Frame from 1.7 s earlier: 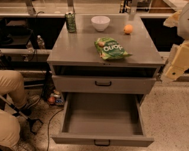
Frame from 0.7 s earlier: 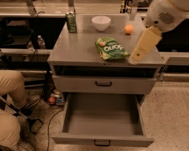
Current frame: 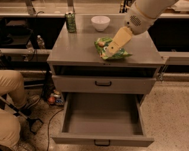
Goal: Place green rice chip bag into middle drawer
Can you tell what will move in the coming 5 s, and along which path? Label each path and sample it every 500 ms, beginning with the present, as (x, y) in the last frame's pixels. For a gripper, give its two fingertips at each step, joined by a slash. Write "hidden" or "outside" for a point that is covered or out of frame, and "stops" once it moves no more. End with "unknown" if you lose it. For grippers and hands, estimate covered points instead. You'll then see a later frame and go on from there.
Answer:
green rice chip bag: (111, 49) (111, 49) (111, 49) (111, 49) (111, 49) (111, 49) (109, 49) (108, 50) (112, 50) (124, 60) (129, 65)
robot gripper: (108, 55)/(129, 29) (107, 54)/(129, 29) (104, 51)/(128, 31) (100, 46)/(127, 33) (96, 41)/(126, 35) (94, 44)/(124, 38) (95, 47)/(119, 42) (97, 49)/(116, 44) (103, 48)/(119, 44) (114, 56)/(132, 53) (119, 61)/(137, 57)

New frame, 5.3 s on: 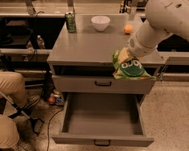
green rice chip bag: (131, 67) (133, 83) (131, 102) (121, 110) (111, 119) (104, 121) (102, 121) (93, 120) (88, 118) (84, 116) (84, 113)
robot gripper: (120, 63)/(138, 59) (122, 79)/(140, 75) (121, 100)/(137, 95) (112, 108)/(126, 103) (103, 116)/(115, 111) (97, 119)/(108, 114) (94, 119)/(106, 114) (86, 119)/(97, 115) (83, 116)/(92, 113) (79, 113)/(87, 111) (79, 110)/(87, 109)

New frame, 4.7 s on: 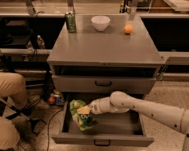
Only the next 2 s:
green rice chip bag: (82, 115) (84, 112) (88, 111) (92, 111) (95, 111)
robot gripper: (77, 112)/(86, 110) (80, 109)/(88, 108) (83, 107)/(90, 107) (85, 106)/(93, 105) (87, 105)/(96, 102)

